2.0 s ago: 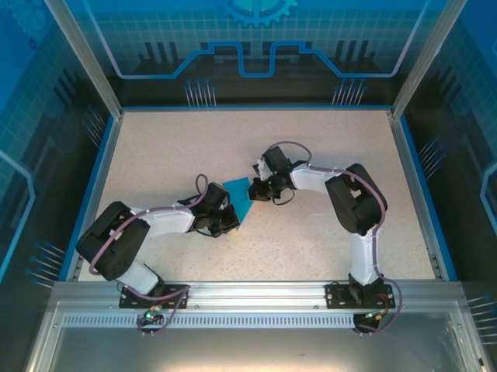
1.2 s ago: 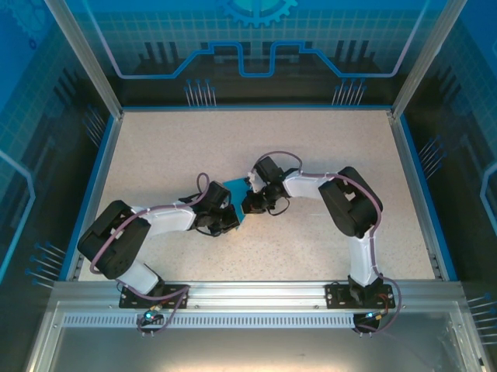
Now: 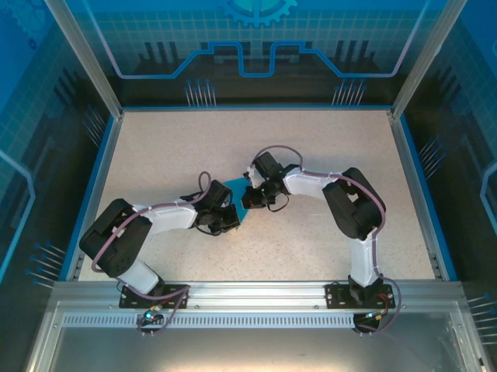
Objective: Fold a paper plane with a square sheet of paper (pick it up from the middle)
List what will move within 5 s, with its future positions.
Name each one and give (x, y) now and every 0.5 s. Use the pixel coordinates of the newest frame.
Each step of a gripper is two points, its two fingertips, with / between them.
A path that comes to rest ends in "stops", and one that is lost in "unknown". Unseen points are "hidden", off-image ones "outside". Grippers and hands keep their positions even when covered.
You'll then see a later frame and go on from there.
blue folded paper: (237, 198) (237, 198) (248, 202) (254, 204) (255, 204) (255, 204) (255, 204) (255, 204) (255, 204) (261, 204) (274, 201)
robot's left gripper: (236, 226)/(236, 226) (236, 226)/(237, 226) (235, 218)/(240, 215) (243, 218)/(247, 216) (245, 213)/(248, 211) (243, 213)/(246, 211) (242, 213)/(246, 211) (242, 213)/(246, 212) (242, 213)/(246, 211) (240, 211)/(249, 207) (238, 212)/(260, 210)
robot's right gripper: (244, 207)/(244, 207) (250, 201)/(250, 202) (254, 204)/(255, 204) (263, 210)/(266, 211) (263, 198)/(276, 203) (263, 209)/(276, 214) (259, 207)/(271, 213) (256, 205)/(265, 210) (253, 208)/(260, 212) (265, 211)/(266, 211) (279, 212)/(279, 212)

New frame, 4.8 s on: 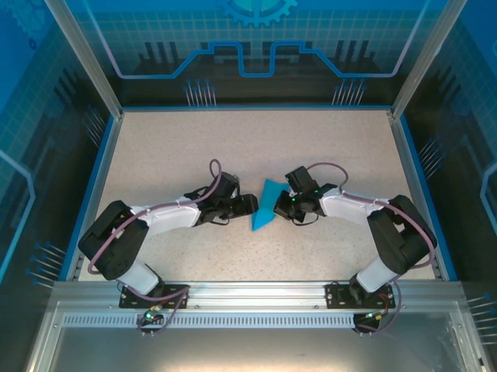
blue folded paper: (270, 202) (279, 199) (278, 198) (279, 201) (279, 203) (279, 203) (279, 204) (279, 205) (281, 208) stops
robot's left gripper: (238, 210)/(255, 206) (240, 213)/(263, 214) (245, 218)/(267, 223) (247, 213)/(264, 220) (249, 213)/(265, 220) (260, 212)/(273, 226) (268, 218)/(275, 229) (267, 215)/(272, 223) (269, 219)/(270, 221) stops
robot's right gripper: (276, 212)/(276, 212) (283, 211)/(283, 211) (283, 210)/(283, 210) (281, 207)/(281, 207) (281, 209)/(281, 209) (280, 209)/(280, 209) (280, 210)/(280, 210) (280, 209)/(280, 210) (278, 208)/(284, 214) (288, 198)/(299, 205) (285, 205)/(293, 209)

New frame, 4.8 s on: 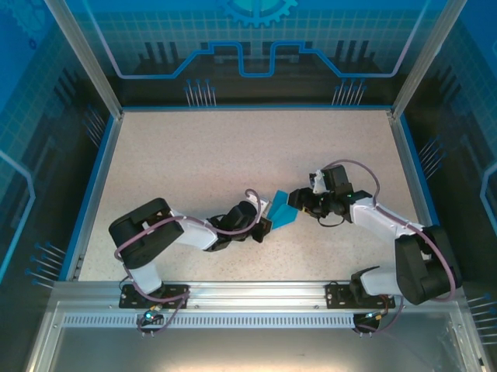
robot's left gripper: (269, 223)/(270, 223) (267, 222)/(268, 222) (267, 221)/(267, 221) (265, 221)/(268, 222) (264, 219)/(270, 219) (263, 217)/(269, 218) (265, 217)/(268, 217) (265, 216)/(271, 215) (255, 216)/(263, 214) (259, 216)/(267, 215) (267, 216)/(270, 215)
robot's right gripper: (288, 203)/(298, 208) (281, 207)/(286, 210) (278, 208)/(281, 210) (278, 209)/(282, 211) (277, 208)/(283, 211) (275, 207)/(282, 212) (273, 207)/(282, 212) stops

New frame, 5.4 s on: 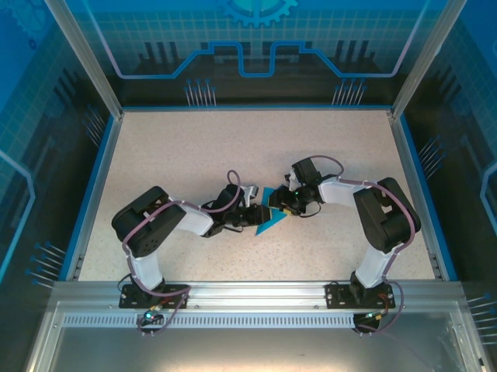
robot's left gripper: (266, 217)/(271, 216) (262, 217)/(268, 216) (254, 217)/(261, 215) (253, 222)/(261, 222) (256, 218)/(265, 218) (253, 218)/(261, 219) (253, 218)/(262, 219) (258, 212)/(265, 211) (264, 218)/(267, 218) stops

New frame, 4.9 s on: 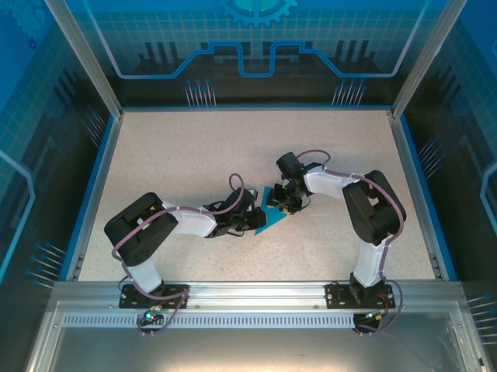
robot's left gripper: (262, 221)/(264, 220) (262, 221)/(264, 220) (262, 221)/(263, 220) (262, 220)/(263, 220) (262, 220)/(263, 220) (262, 220)/(263, 220) (263, 210)/(265, 210) (267, 211)/(268, 211) (265, 218)/(265, 218) stops

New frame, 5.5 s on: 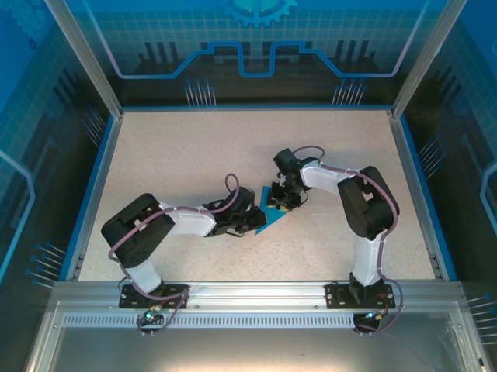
robot's left gripper: (261, 222)/(264, 221) (260, 225)/(263, 224) (258, 225)/(262, 224) (261, 227)/(266, 226) (258, 228)/(264, 226) (258, 229)/(263, 227) (257, 231)/(263, 230) (254, 236)/(260, 235) (258, 223)/(262, 222) (263, 220)/(264, 220) (262, 220)/(263, 220)

